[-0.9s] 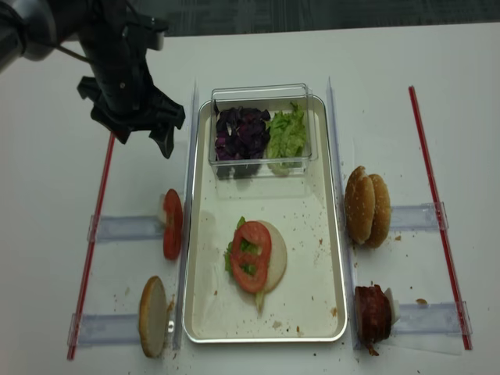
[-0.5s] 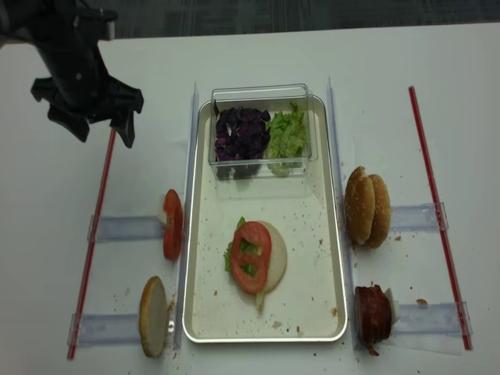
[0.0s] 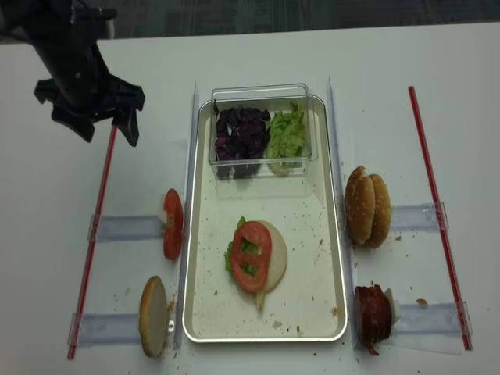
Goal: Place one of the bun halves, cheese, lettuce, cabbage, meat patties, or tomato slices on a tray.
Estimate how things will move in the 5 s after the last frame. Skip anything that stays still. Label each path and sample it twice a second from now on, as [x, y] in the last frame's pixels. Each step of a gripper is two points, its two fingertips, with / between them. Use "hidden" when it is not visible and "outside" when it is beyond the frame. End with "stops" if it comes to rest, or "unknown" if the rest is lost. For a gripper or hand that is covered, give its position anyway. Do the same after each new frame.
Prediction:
black robot gripper: [89, 141]/[134, 146] [81, 179]/[118, 181] [73, 216]/[102, 217] [57, 298]/[81, 289] [55, 371]/[75, 326] [27, 373]/[57, 337] [14, 373]/[46, 337] [10, 373]/[43, 337] [9, 373]/[42, 337] [6, 373]/[39, 334] [5, 373]/[37, 333]

